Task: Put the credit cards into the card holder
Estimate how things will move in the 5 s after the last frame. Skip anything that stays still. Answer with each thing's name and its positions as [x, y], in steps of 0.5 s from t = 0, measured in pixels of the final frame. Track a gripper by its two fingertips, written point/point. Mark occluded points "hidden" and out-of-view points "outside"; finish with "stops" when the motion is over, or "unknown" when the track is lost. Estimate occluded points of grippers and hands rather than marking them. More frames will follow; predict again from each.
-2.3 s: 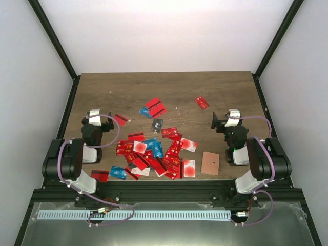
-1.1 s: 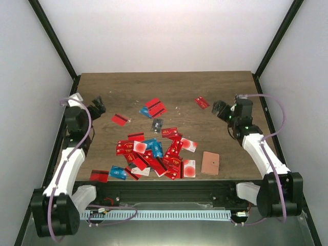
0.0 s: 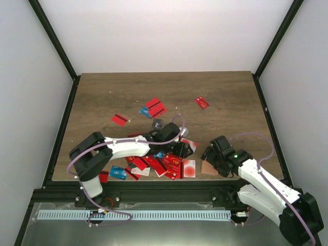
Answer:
pink card holder: [210, 163] [209, 163] [204, 159] [202, 157] [201, 156] [201, 156] [201, 145] [196, 136] [191, 136] [187, 135] [187, 134]
robot's left gripper: [183, 150]/[192, 152] [195, 155]/[202, 158] [196, 156]/[202, 158] [188, 139]/[197, 143] [186, 150]/[193, 153] [194, 154]/[197, 155] [197, 146]/[197, 146] [191, 135]/[191, 135] [187, 135]/[187, 135] stops
robot's right gripper: [203, 156]/[219, 167] [205, 159]/[218, 168] [205, 159]/[212, 164] [201, 152]/[207, 156] [200, 156]/[210, 161] [201, 157]/[207, 160] [199, 148]/[208, 153] [195, 135]/[205, 138] [192, 134]/[202, 137] [187, 134]/[198, 136] [190, 137]/[202, 140]

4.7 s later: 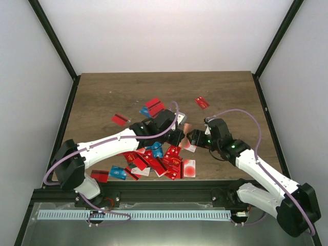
pink card holder: [186, 135] [188, 133] [187, 126] [186, 119] [188, 122] [190, 123] [193, 126] [195, 131] [196, 132] [198, 130] [198, 131]
robot's left gripper: [184, 136]/[184, 136] [185, 134]/[185, 134] [182, 126]/[182, 126] [180, 119]/[180, 119] [182, 122]/[182, 122] [184, 122]/[184, 122] [189, 123]/[189, 123] [183, 123]/[190, 125] [184, 124]/[193, 129] [188, 128]/[196, 135] [189, 125]/[196, 130]
robot's right gripper: [188, 135]/[199, 138] [192, 140]/[204, 143] [195, 134]/[202, 136] [194, 132]/[197, 131] [194, 129]/[195, 128] [194, 129]/[194, 129] [202, 132]/[202, 132] [200, 137]/[201, 137] [201, 136]/[201, 136] stops

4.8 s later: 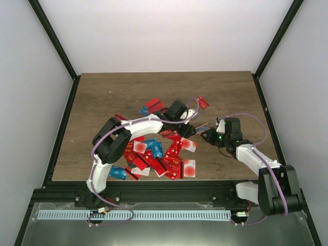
pink card holder: [198, 130] [199, 131] [199, 132] [200, 132] [199, 131] [198, 130] [196, 129] [193, 132] [192, 136] [191, 138] [193, 140]
robot's left gripper: [188, 127]/[195, 132] [191, 124]/[197, 129] [193, 127]/[199, 133] [192, 128]/[197, 134] [194, 123]/[199, 128] [195, 126]/[196, 126] [185, 124]/[185, 124] [181, 129]/[181, 129] [181, 133]/[181, 133] [181, 136]/[181, 136] [184, 136]/[184, 136]
robot's right gripper: [202, 134]/[202, 134] [202, 135]/[202, 135] [203, 136]/[203, 136] [203, 136]/[203, 136] [203, 136]/[203, 136] [204, 137]/[204, 137] [208, 137]/[208, 137] [207, 129]/[211, 133] [201, 125]/[205, 128] [192, 131]/[196, 133] [186, 127]/[189, 130]

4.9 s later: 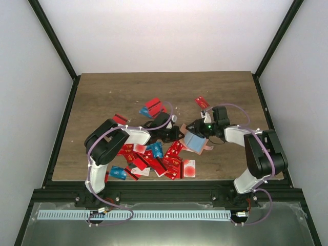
red card with black stripe: [158, 166] [158, 166] [158, 166] [158, 166] [158, 166] [158, 170] [158, 175] [159, 179] [159, 179] [160, 180] [162, 172]
robot's left gripper: [183, 136]/[184, 136] [179, 139]/[182, 138] [162, 136]/[170, 136] [141, 153]/[150, 153] [131, 165]/[139, 163] [136, 175]/[144, 174] [144, 179]/[151, 178] [149, 181]/[156, 180] [146, 184]/[154, 183] [152, 185]/[157, 184] [155, 182]/[155, 182]
robot's right gripper: [186, 128]/[189, 130] [185, 131]/[188, 134] [183, 132]/[187, 134] [172, 137]/[177, 138] [155, 154]/[160, 153] [149, 165]/[153, 163] [151, 171]/[155, 169] [154, 173]/[159, 171] [163, 173]/[169, 172] [167, 179]/[173, 178] [166, 176]/[172, 176]

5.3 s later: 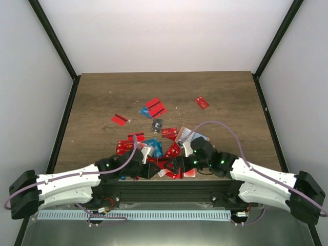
red card with black stripe: [162, 163] [170, 162] [173, 169] [176, 174] [177, 167] [175, 137] [176, 123] [178, 120] [183, 120] [191, 126] [192, 130]
robot's left gripper: [160, 170]/[160, 170] [165, 168]/[165, 168] [166, 173]/[166, 173] [166, 176]/[166, 176] [166, 164]/[171, 168] [165, 128]/[177, 132] [173, 120]/[178, 121] [176, 120]/[176, 120] [181, 117]/[181, 117] [192, 126]/[192, 126] [192, 129]/[192, 129]
robot's right gripper: [164, 165]/[176, 160] [173, 153]/[184, 147] [175, 166]/[176, 162] [175, 170]/[175, 168] [174, 167]/[174, 167] [178, 134]/[178, 134] [179, 121]/[179, 121] [179, 117]/[179, 117] [191, 112]/[195, 115] [199, 137]/[206, 141] [202, 145]/[205, 147]

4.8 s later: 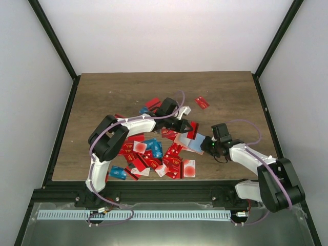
pink card holder: [191, 141] [190, 141] [190, 140] [190, 140] [190, 140] [190, 140] [190, 140] [190, 140] [189, 139] [188, 139] [183, 137]
red card with black stripe: [192, 130] [190, 130] [189, 131] [189, 133] [189, 136] [189, 137] [189, 137] [190, 138] [191, 138] [192, 139] [186, 137]
robot's left gripper: [192, 129]/[192, 129] [189, 128]/[189, 128] [189, 129]/[189, 129] [189, 132]/[189, 132] [189, 135]/[189, 135] [188, 137]/[188, 137] [189, 137]/[189, 137] [191, 137]/[191, 137] [192, 138]/[193, 138] [190, 137]/[197, 137] [184, 134]/[195, 136]
robot's right gripper: [201, 145]/[205, 147] [203, 145]/[205, 146] [203, 145]/[205, 146] [203, 145]/[205, 146] [203, 145]/[204, 146] [202, 145]/[204, 146] [202, 144]/[203, 145] [201, 144]/[203, 145] [199, 143]/[204, 145] [201, 138]/[205, 140] [202, 140]/[205, 141]

